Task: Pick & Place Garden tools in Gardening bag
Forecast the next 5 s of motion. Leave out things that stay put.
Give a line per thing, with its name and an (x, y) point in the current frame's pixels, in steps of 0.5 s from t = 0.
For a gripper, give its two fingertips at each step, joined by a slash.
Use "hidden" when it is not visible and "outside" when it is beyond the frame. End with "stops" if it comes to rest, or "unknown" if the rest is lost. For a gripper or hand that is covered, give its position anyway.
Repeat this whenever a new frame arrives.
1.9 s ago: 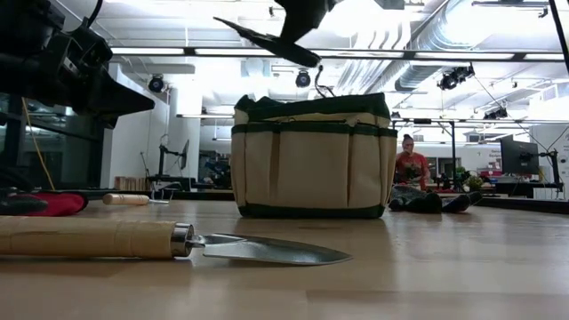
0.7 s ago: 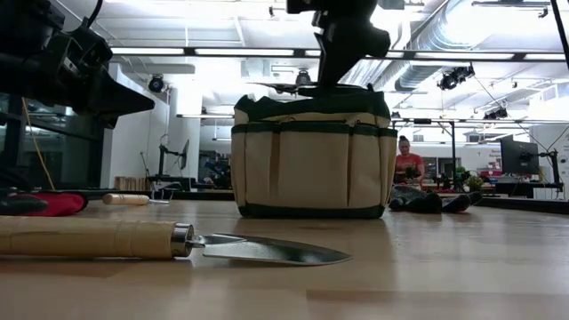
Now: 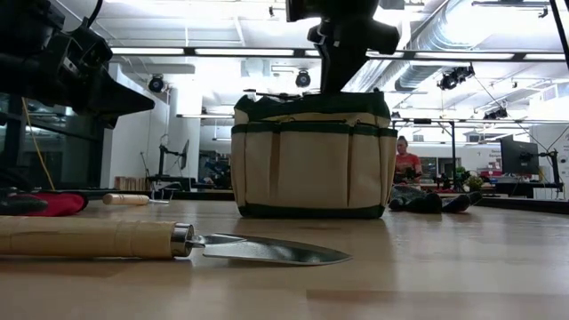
robot's right gripper: (326, 101)/(325, 101) (330, 111)/(329, 111) (329, 130)/(328, 129) (323, 138)/(322, 137) (326, 160)/(325, 159) (322, 163)/(321, 162) (323, 163)/(322, 163) (323, 162)/(321, 162) (321, 130)/(320, 130) (321, 86)/(323, 91) (327, 52)/(329, 58)

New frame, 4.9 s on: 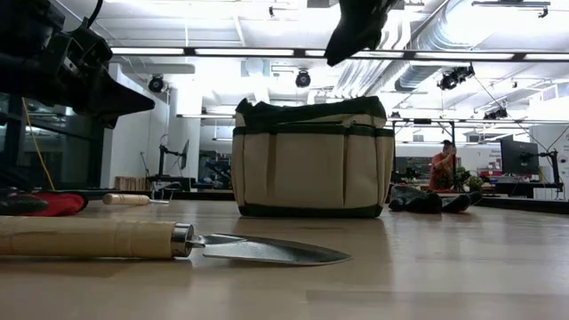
robot's left gripper: (152, 106)/(152, 106) (152, 106)/(152, 105) (152, 106)/(152, 105) (153, 109)/(153, 109) (135, 139)/(139, 133) (131, 148)/(143, 139) (131, 161)/(145, 160) (124, 179)/(139, 176) (124, 194)/(138, 193) (121, 202)/(135, 203) (121, 202)/(136, 203)
robot's right gripper: (325, 57)/(328, 63) (333, 45)/(335, 51) (333, 45)/(335, 52) (342, 41)/(345, 47) (361, 50)/(365, 57) stops

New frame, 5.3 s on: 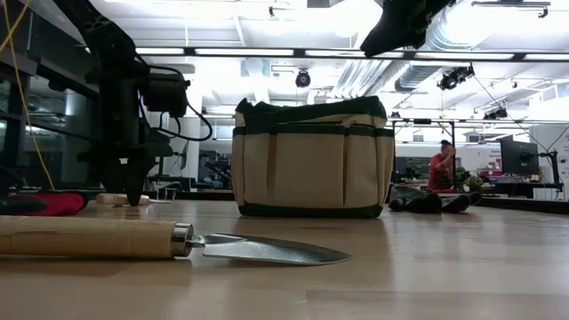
robot's right gripper: (359, 49)/(363, 55) (368, 42)/(369, 53) (404, 40)/(400, 54) (419, 69)/(413, 83) (428, 88)/(421, 102) (438, 92)/(430, 106) (441, 104)/(434, 114) stops

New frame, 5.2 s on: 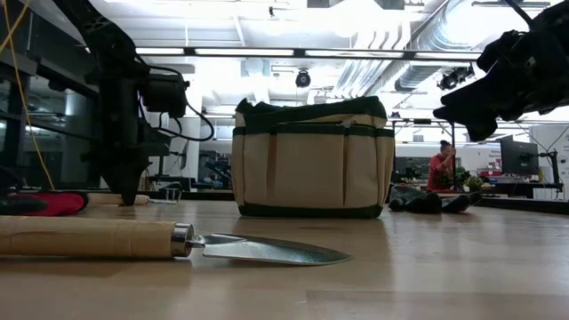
wooden-handled hand rake: (132, 197) (132, 197) (139, 183) (169, 138) (197, 94) (217, 70) (244, 62) (272, 57) (288, 61) (301, 83) (302, 111)
robot's left gripper: (123, 204)/(128, 204) (125, 202)/(128, 203) (137, 185)/(140, 184) (177, 137)/(179, 134) (198, 100)/(198, 96) (215, 65)/(215, 60) (236, 77)/(237, 73) (269, 65)/(269, 60) (289, 69)/(290, 65) (297, 99)/(297, 95) (292, 118)/(293, 115)

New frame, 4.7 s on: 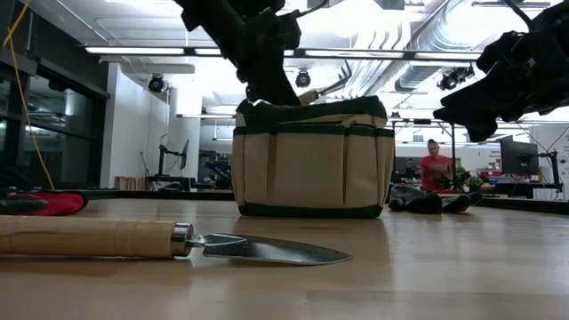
beige and green gardening bag: (312, 158) (312, 158) (304, 158) (300, 158) (289, 159) (279, 159) stops
wooden-handled hand rake: (305, 97) (300, 121) hidden hidden hidden hidden hidden hidden hidden hidden hidden
robot's left gripper: (295, 107)/(295, 104) (288, 129)/(288, 127) (283, 139)/(283, 137) (281, 141)/(280, 140) (269, 148)/(268, 147) (264, 153)/(263, 153) (265, 153)/(264, 153) (265, 153)/(263, 153) (266, 152)/(264, 153) (267, 143)/(266, 144) (261, 110)/(260, 110)

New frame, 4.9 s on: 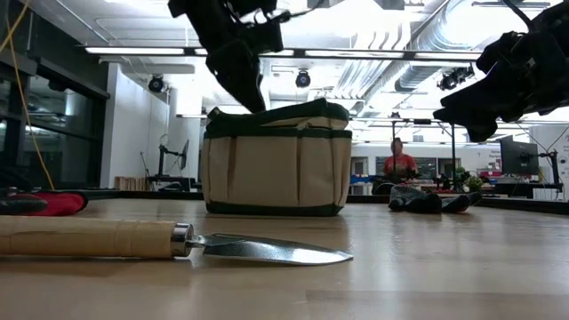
robot's left gripper: (265, 116)/(264, 115) (233, 100)/(231, 97) (184, 80)/(174, 72) (161, 57)/(147, 46) (136, 78)/(114, 66) (131, 123)/(97, 99) (114, 138)/(50, 96) (126, 149)/(53, 101) (150, 167)/(93, 130) (138, 167)/(79, 124) (165, 182)/(127, 161)

